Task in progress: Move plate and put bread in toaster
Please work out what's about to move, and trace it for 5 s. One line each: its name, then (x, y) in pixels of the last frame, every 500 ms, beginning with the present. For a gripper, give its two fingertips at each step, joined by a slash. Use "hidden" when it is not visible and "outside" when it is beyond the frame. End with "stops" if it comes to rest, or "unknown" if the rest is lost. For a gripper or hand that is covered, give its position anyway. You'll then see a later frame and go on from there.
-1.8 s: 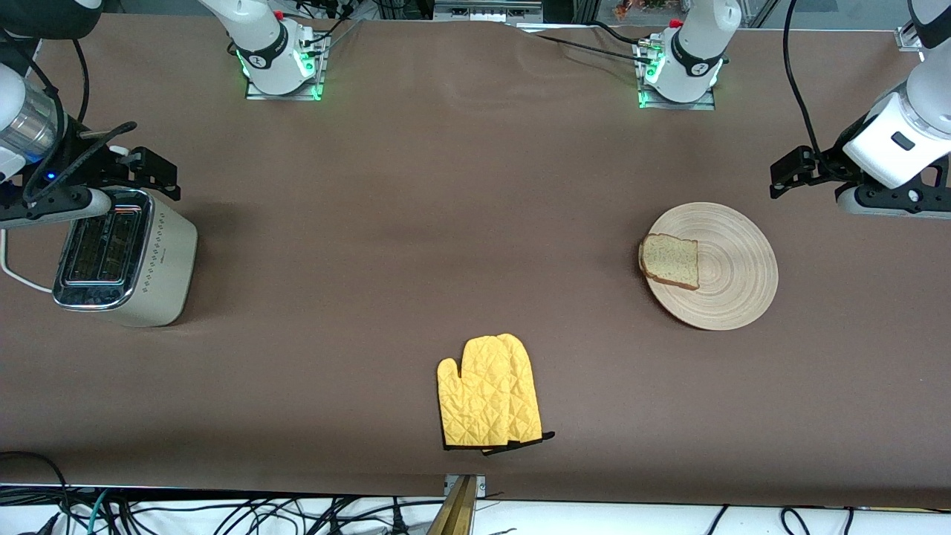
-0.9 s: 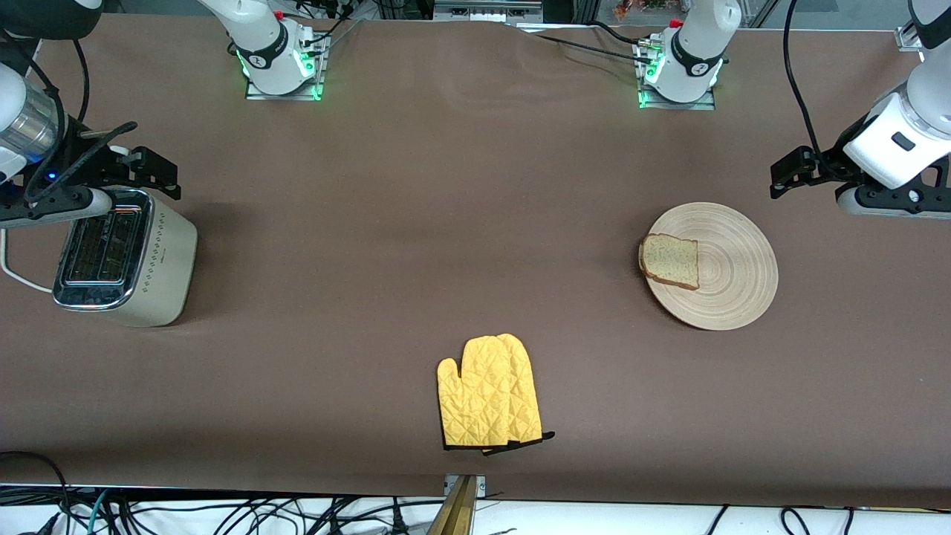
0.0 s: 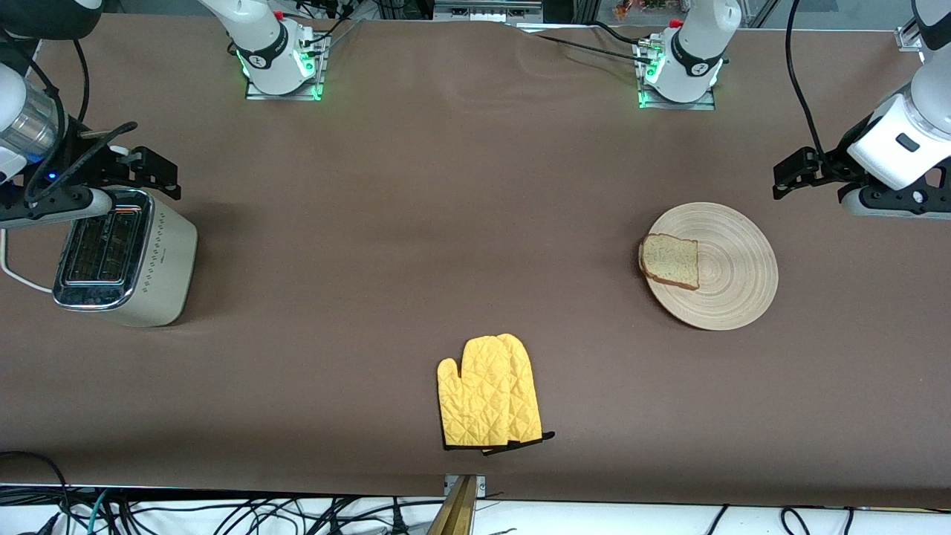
round wooden plate: (712, 266) (712, 266) (712, 266) (712, 266) (712, 266) (712, 266) (712, 266) (711, 265) (677, 253) (606, 248) (528, 254)
slice of bread: (670, 262) (670, 262) (670, 262) (670, 262) (670, 262) (670, 262) (670, 262) (668, 261) (637, 243) (568, 232) (491, 239)
robot's left gripper: (777, 193)/(836, 196) (777, 194)/(836, 197) (789, 203)/(846, 204) (823, 220)/(865, 225) (830, 245)/(844, 257) (786, 257)/(790, 269) (759, 261)/(761, 269) (755, 266)/(756, 267) (729, 260)/(729, 261) (655, 264)/(656, 266) (571, 268)/(572, 269)

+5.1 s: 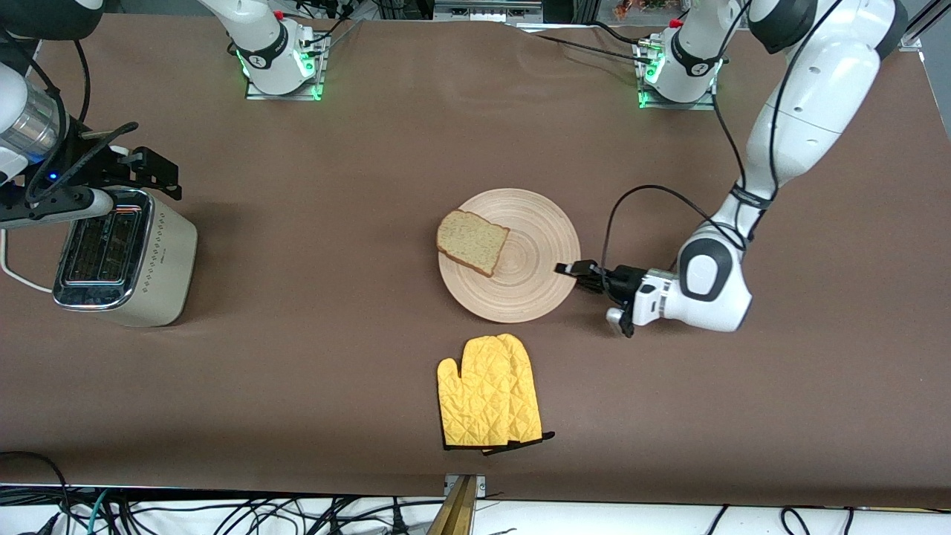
robot's left gripper: (557, 267)/(558, 268) (542, 262)/(543, 264) (551, 263)/(560, 273) (645, 259)/(656, 280) (736, 246)/(766, 278) (761, 207)/(821, 226) (794, 202)/(853, 213) (788, 196)/(848, 209) stops
robot's right gripper: (118, 204)/(177, 195) (117, 205)/(176, 197) (117, 205)/(175, 197) (134, 206)/(190, 197) (231, 214)/(277, 205) (329, 228)/(370, 227) (392, 226)/(428, 230) (411, 232)/(445, 239) (419, 229)/(451, 236) (430, 232)/(445, 235) (435, 231)/(439, 232)

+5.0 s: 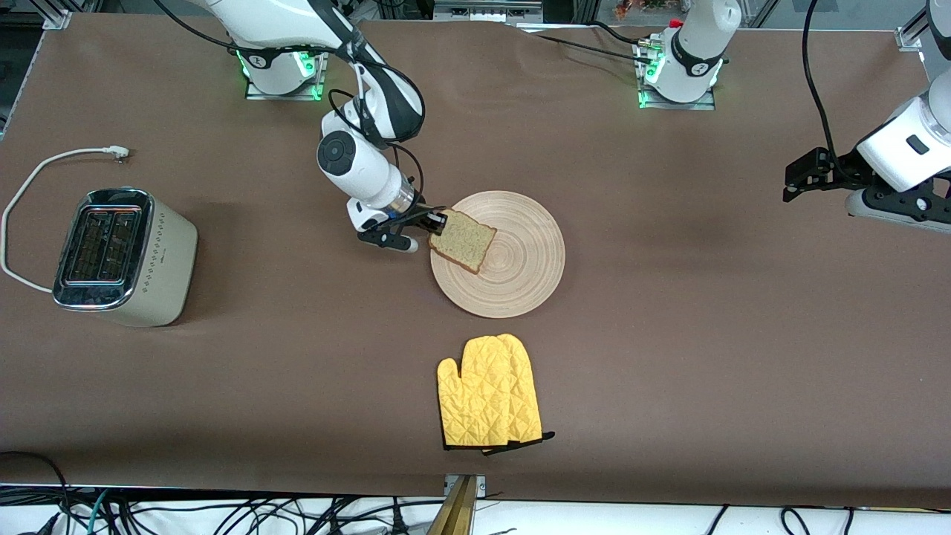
slice of bread: (462, 239) (438, 231) (360, 230) (255, 232) (170, 225) (99, 218) (78, 227) (81, 235) (93, 241) (106, 247) (113, 251)
robot's right gripper: (435, 230)/(439, 231) (418, 220)/(421, 221) (336, 224)/(339, 223) (226, 227)/(230, 226) (139, 218)/(143, 218) (66, 213)/(71, 213) (39, 223)/(45, 223) (46, 235)/(51, 235) (60, 239)/(65, 239) (68, 244)/(92, 244) (76, 248)/(133, 242)

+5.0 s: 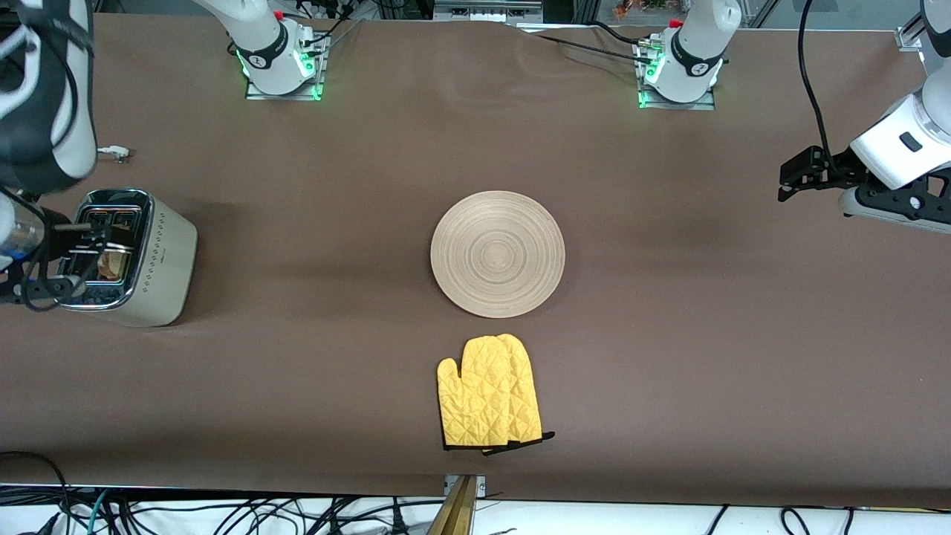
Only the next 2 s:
robot's right gripper: (74, 250)/(131, 245) (96, 212)/(152, 199) (122, 210)/(176, 199) (117, 207)/(172, 195) (114, 202)/(171, 195)

